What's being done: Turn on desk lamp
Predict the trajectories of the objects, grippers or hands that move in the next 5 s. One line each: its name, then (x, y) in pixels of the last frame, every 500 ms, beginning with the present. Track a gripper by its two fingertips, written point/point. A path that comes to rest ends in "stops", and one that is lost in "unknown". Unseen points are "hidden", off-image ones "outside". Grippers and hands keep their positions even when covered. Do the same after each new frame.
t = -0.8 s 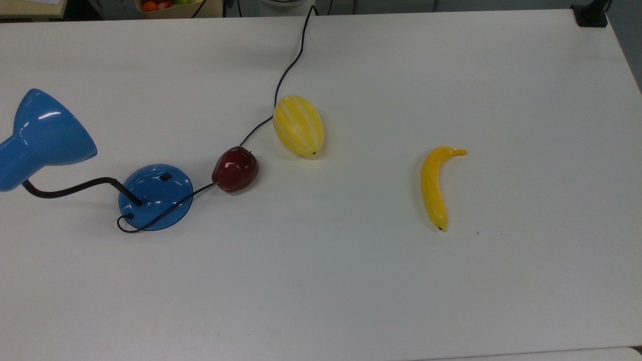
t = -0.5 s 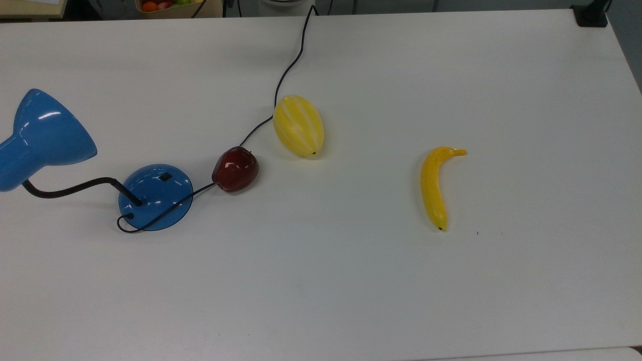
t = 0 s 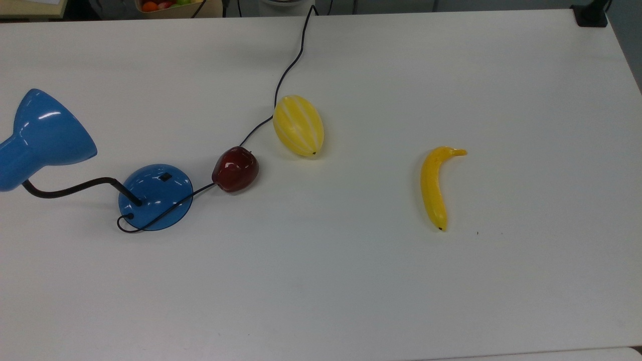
gripper: outside/(223, 4) (160, 5)/(208, 12) (161, 43)/(176, 46) (156, 71)/(156, 71) (145, 129)/(145, 129) (144, 153)/(145, 153) (155, 166)/(156, 166) (158, 176)/(158, 176) stops

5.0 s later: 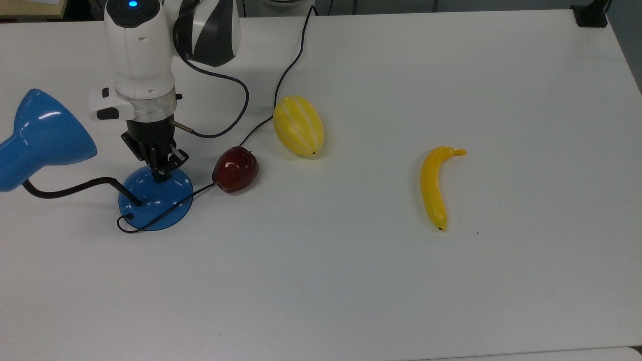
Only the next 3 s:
gripper: (161, 179)/(162, 179) (160, 179)/(161, 180) (160, 180)/(160, 180) (160, 180)/(160, 180) (152, 161)/(152, 161) (198, 103)/(198, 103) (226, 19)/(229, 20)

